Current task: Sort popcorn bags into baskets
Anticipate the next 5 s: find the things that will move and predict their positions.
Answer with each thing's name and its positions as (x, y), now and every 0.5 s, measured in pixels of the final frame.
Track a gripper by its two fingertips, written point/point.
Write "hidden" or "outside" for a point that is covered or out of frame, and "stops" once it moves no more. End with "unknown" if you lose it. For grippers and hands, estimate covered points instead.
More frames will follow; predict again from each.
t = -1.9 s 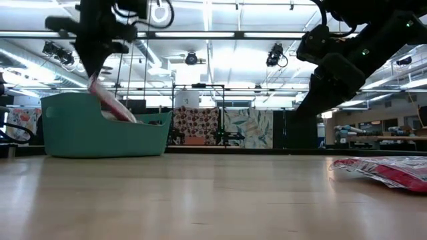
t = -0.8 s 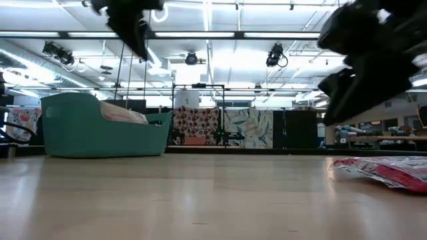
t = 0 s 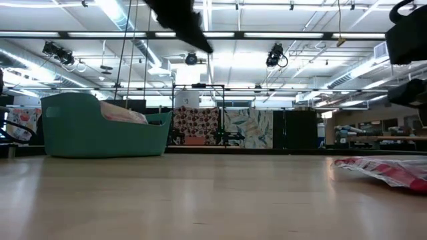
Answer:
red popcorn bag: (397, 172) (310, 164) (250, 159) (249, 159) (249, 159) (252, 158) (253, 158) (253, 158) (254, 157) (251, 155) (248, 147)
robot's left gripper: (212, 52)/(209, 47) (216, 79)/(214, 75) (195, 113)/(192, 113) (203, 135)/(200, 136) (205, 159)/(203, 163) (207, 162)/(205, 165) (206, 163)/(204, 167) (205, 163)/(204, 167) (205, 164)/(204, 167) (205, 164)/(204, 167) (214, 127)/(211, 128)
robot's right gripper: outside (322, 170)/(313, 164) (261, 131)/(257, 128) (287, 143)/(282, 142) (263, 138)/(260, 139) (257, 142)/(254, 147) (261, 152)/(253, 147) (280, 136)/(268, 123) (307, 168)/(289, 146) (288, 159)/(278, 143) (282, 145)/(281, 144)

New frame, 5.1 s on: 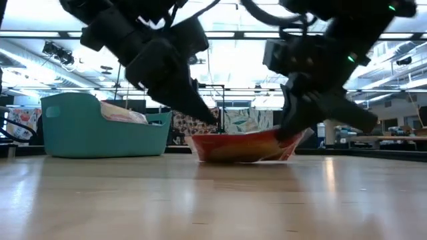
red popcorn bag: (247, 145) (245, 123) (244, 114) (214, 111) (173, 93) (139, 81) (119, 95) (117, 106) (121, 112) stops
robot's left gripper: (217, 121)/(215, 120) (220, 113)/(216, 119) (218, 108)/(217, 108) (192, 106)/(192, 105) (158, 83)/(158, 82) (129, 71)/(130, 70) (105, 87)/(107, 86) (96, 92)/(104, 89) (117, 65)/(124, 58) (153, 57)/(152, 46) (167, 58)/(166, 47)
robot's right gripper: (281, 140)/(280, 139) (277, 105)/(276, 105) (279, 89)/(278, 90) (281, 62)/(278, 64) (284, 66)/(282, 67) (282, 73)/(279, 73) (278, 68)/(274, 69) (277, 67)/(273, 69) (280, 66)/(275, 69) (367, 69)/(339, 80) outside/(404, 64)

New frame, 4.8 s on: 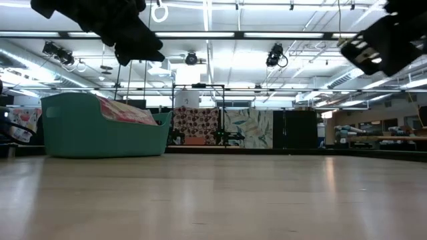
red popcorn bag: hidden hidden hidden hidden (292, 163) (294, 163) (296, 163) (294, 157) (283, 146) (270, 131) (257, 114)
robot's left gripper: (165, 57)/(164, 46) (181, 52)/(180, 42) (189, 34)/(187, 27) (189, 35)/(188, 26) (197, 85)/(192, 81) (226, 115)/(222, 116) (246, 140)/(244, 142) (241, 163)/(238, 168) (240, 151)/(237, 154) (234, 108)/(231, 115) (233, 108)/(231, 115)
robot's right gripper: (423, 53)/(384, 73) outside outside (349, 157)/(339, 154) (332, 122)/(326, 121) (345, 139)/(333, 133) (345, 155)/(324, 142) (323, 167)/(305, 149) (286, 146)/(279, 136) (283, 127)/(281, 125) (262, 102)/(261, 102)

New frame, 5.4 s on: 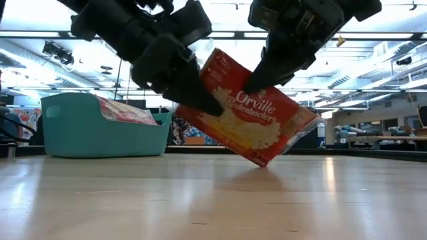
red popcorn bag: (245, 109) (207, 90) (163, 69) (139, 80) (116, 92) (113, 103) (130, 109) stops
robot's left gripper: (225, 111)/(226, 112) (198, 93)/(199, 93) (154, 70)/(155, 69) (121, 66)/(122, 65) (95, 88)/(98, 88) (91, 85)/(103, 84) (110, 69)/(117, 65) (131, 56)/(130, 45) (129, 49)/(127, 40) (124, 40)/(122, 36) (116, 29)/(116, 29)
robot's right gripper: (247, 91)/(246, 93) (266, 54)/(264, 59) (276, 68)/(274, 72) (275, 69)/(273, 72) (273, 65)/(271, 69) (274, 65)/(271, 69) (274, 65)/(271, 69) (279, 65)/(275, 69) (290, 51)/(287, 58) (297, 55)/(296, 61) (314, 56)/(314, 57)

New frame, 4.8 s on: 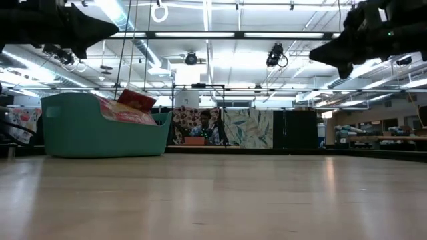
robot's left gripper: (118, 27)/(118, 27) (114, 34)/(114, 34) (113, 33)/(113, 32) (113, 33)/(113, 33) (114, 40)/(114, 40) stops
robot's right gripper: (308, 54)/(307, 57) (319, 60)/(319, 61) (321, 60)/(320, 60) (325, 56)/(324, 57) (321, 82)/(321, 83) stops

